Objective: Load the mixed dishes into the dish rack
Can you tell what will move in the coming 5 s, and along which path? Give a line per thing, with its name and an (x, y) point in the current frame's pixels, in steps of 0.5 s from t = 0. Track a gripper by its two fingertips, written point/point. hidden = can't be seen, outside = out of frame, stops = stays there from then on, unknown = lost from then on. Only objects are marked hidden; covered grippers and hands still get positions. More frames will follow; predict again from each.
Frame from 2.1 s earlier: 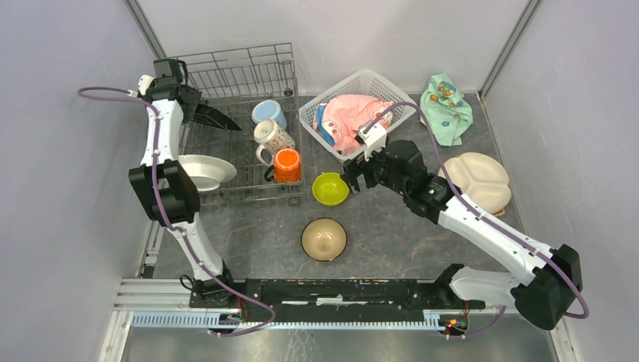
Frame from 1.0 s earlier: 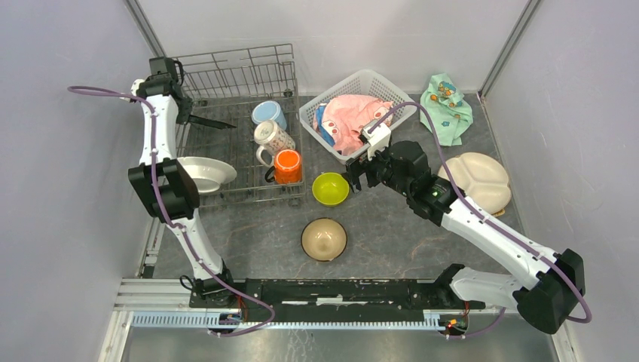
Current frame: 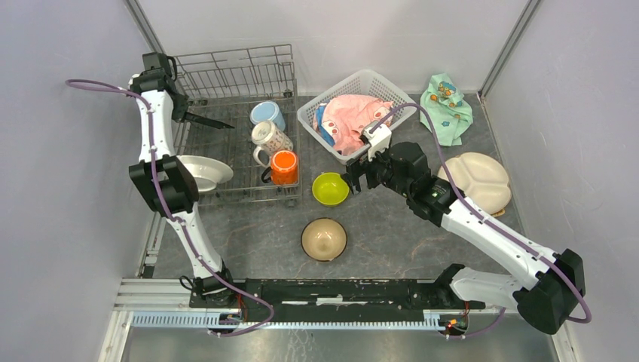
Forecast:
black square plate: (203, 120) (203, 120) (203, 121) (204, 121) (204, 120) (205, 120) (205, 120) (204, 117) (203, 116) (197, 111) (195, 106)
left gripper: (187, 112)/(184, 119) (187, 112)/(184, 119) (187, 112)/(184, 119) (187, 112)/(184, 119) (188, 111)/(185, 118) (190, 111)/(187, 118) (190, 110)/(187, 117) (190, 104)/(186, 113) (189, 103)/(185, 112) (183, 98)/(179, 107) (180, 94)/(176, 103)
right gripper: (350, 191)/(359, 192) (346, 186)/(355, 187) (342, 180)/(350, 181) (339, 176)/(347, 177) (340, 177)/(348, 178) (341, 177)/(349, 178) (342, 178)/(350, 179) (344, 179)/(352, 180) stops

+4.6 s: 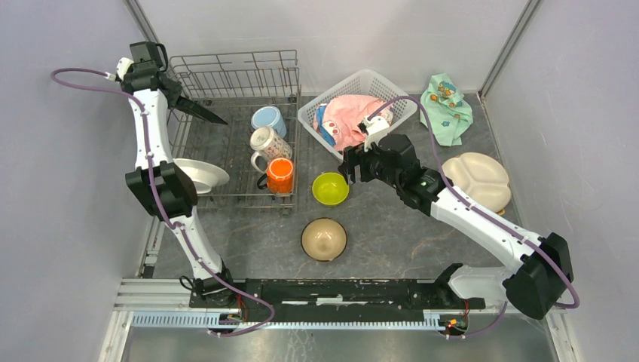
black square plate: (197, 110) (195, 105) (198, 81) (197, 92) (196, 104) (197, 106) (199, 108) (197, 107) (196, 105) (204, 106) (203, 105)
left gripper: (182, 97)/(178, 106) (179, 93)/(175, 102) (185, 73)/(182, 84) (185, 85)/(182, 95) (185, 97)/(183, 106) (186, 99)/(184, 108) (188, 101)/(185, 110) (185, 100)/(182, 109) (184, 98)/(181, 107) (190, 99)/(187, 107) (190, 98)/(187, 106)

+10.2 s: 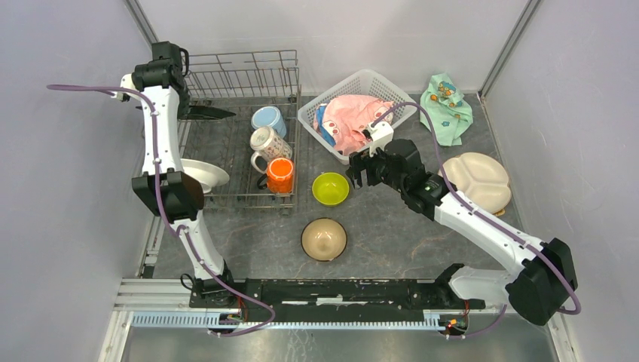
left gripper: (189, 106)/(187, 114) (190, 105)/(188, 113) (192, 100)/(189, 111) (192, 83)/(187, 104) (194, 70)/(185, 96) (195, 82)/(184, 107) (195, 112)/(183, 135) (194, 142)/(183, 163) (194, 153)/(187, 168) (188, 161)/(184, 170) (180, 160)/(177, 169)

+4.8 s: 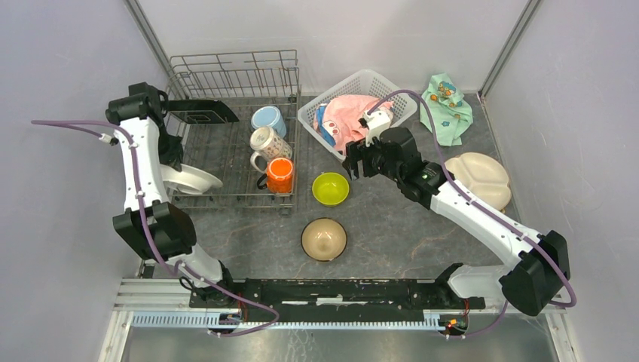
white deep plate: (189, 178) (186, 175) (185, 173) (176, 164) (173, 159) (188, 149) (193, 141) (188, 134) (196, 127) stops
left gripper: (181, 162)/(179, 171) (178, 157)/(175, 166) (177, 154)/(174, 163) (166, 144)/(163, 153) (164, 139)/(161, 148) (172, 135)/(169, 144) (174, 131)/(171, 140) (173, 124)/(169, 133) (183, 117)/(179, 124) stops

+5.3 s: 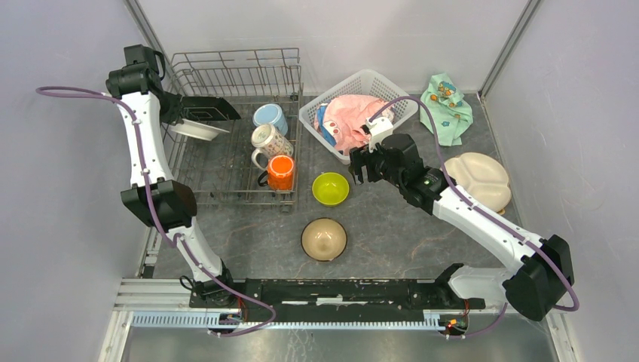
left gripper: (183, 118)/(179, 125) (186, 117)/(182, 124) (187, 117)/(183, 124) (183, 95)/(183, 113) (178, 88)/(170, 111) (189, 95)/(180, 117) (196, 106)/(188, 123) (195, 116)/(189, 127) (190, 120)/(186, 129) (182, 119)/(178, 128) (179, 126)/(175, 134)

